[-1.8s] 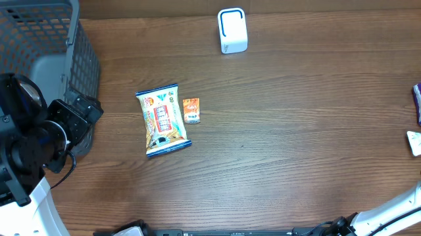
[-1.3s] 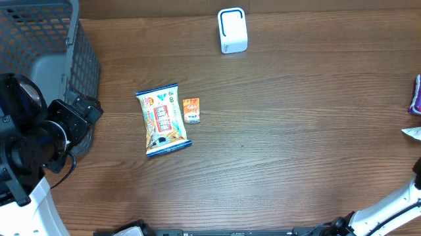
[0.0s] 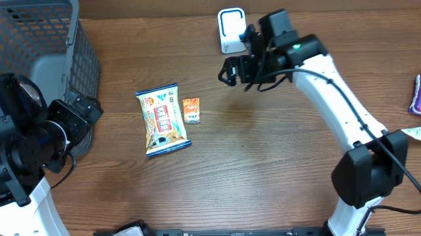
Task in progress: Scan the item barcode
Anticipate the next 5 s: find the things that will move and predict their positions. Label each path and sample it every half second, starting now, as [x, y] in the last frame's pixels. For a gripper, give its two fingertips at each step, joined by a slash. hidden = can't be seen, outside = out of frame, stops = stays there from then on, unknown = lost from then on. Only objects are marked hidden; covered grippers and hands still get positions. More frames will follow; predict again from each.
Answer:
small orange tissue pack: [191, 111] [191, 111] [196, 110] [217, 108] [222, 107] [221, 107] [219, 110] [219, 111] [211, 92] [209, 90] hidden
robot's right gripper: [220, 78]/[247, 77] [197, 94]/[221, 93] [197, 110]/[210, 109] [227, 104]/[239, 104] [216, 101]/[233, 99] [225, 95]/[238, 95] [218, 110]/[227, 112] [225, 111]/[225, 111] [213, 93]/[213, 93] [213, 92]/[213, 92] [224, 61]/[224, 61]

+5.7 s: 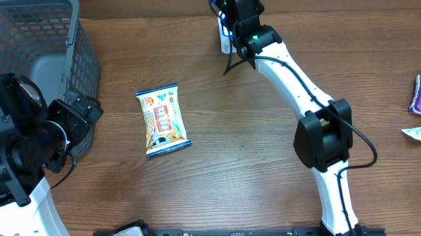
small orange tissue pack: hidden hidden hidden hidden [401, 77] [405, 87] [409, 98] [411, 104] stops
robot's right gripper: [242, 4]/[243, 4] [242, 8]/[242, 8] [273, 10]/[273, 10] [384, 55]/[384, 55] [420, 84]/[420, 84] [408, 97]/[408, 97] [420, 89]/outside [358, 9]/[371, 28] [203, 77]/[226, 77] [166, 122]/[192, 117] [163, 133]/[190, 124]

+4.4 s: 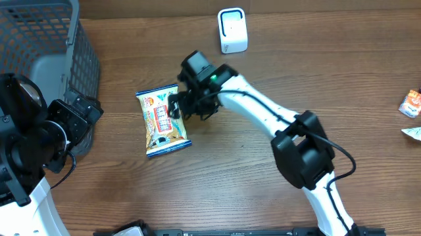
cream snack bag with blue edges: [163, 120] [163, 120] [162, 119] [207, 117] [253, 111] [253, 111] [253, 111] [255, 112] [246, 107] [223, 96] [215, 94]
robot's right gripper: [169, 117]/[196, 112] [161, 132]/[188, 123] [181, 132]/[181, 132] [248, 119]/[248, 119] [261, 123]/[284, 115] [239, 101]/[269, 96] [237, 105]/[266, 103] [253, 113]/[254, 113] [235, 107]/[235, 107] [221, 100]/[221, 100] [212, 97]/[212, 97]

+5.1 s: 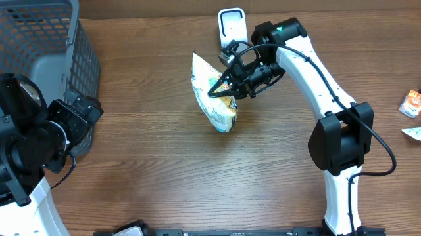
cream snack bag with blue edges: [214, 93] [214, 86] [236, 66] [249, 34] [243, 28] [225, 36] [236, 34] [243, 35] [275, 32] [360, 41] [412, 74]
robot's right gripper: [211, 98]/[212, 98] [211, 90]/[211, 90] [243, 65]/[243, 65] [250, 35]/[250, 35] [240, 25]/[240, 25] [228, 36]/[228, 36] [240, 32]/[240, 32] [248, 37]/[248, 37] [267, 22]/[267, 22] [385, 42]/[385, 42] outside

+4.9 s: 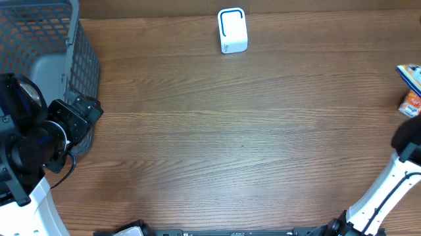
cream snack bag with blue edges: [417, 73] [393, 75] [391, 71] stops
robot's right gripper: outside outside outside [383, 32]/[409, 59] [362, 38]/[397, 63] [356, 78]/[392, 102] [346, 93]/[379, 115] [344, 99]/[377, 121] [343, 99]/[376, 121] [345, 85]/[378, 106] [314, 102]/[350, 103]

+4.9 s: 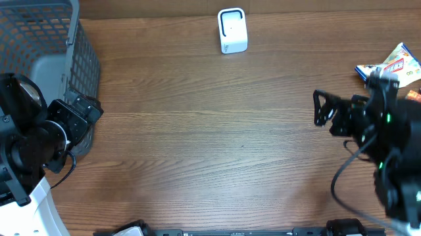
robot's left gripper: [70, 141]/[96, 104] [70, 141]/[96, 104] [70, 141]/[96, 104] [70, 141]/[96, 104] [70, 141]/[96, 104] [70, 141]/[96, 104] [70, 141]/[96, 104] [70, 141]/[96, 104] [70, 141]/[96, 104] [68, 142]/[95, 105] [84, 120]/[120, 96]
robot's right gripper: [315, 95]/[351, 98] [310, 124]/[344, 121] [306, 135]/[338, 130] [312, 132]/[344, 129] [319, 131]/[353, 132] [321, 131]/[356, 132] stops

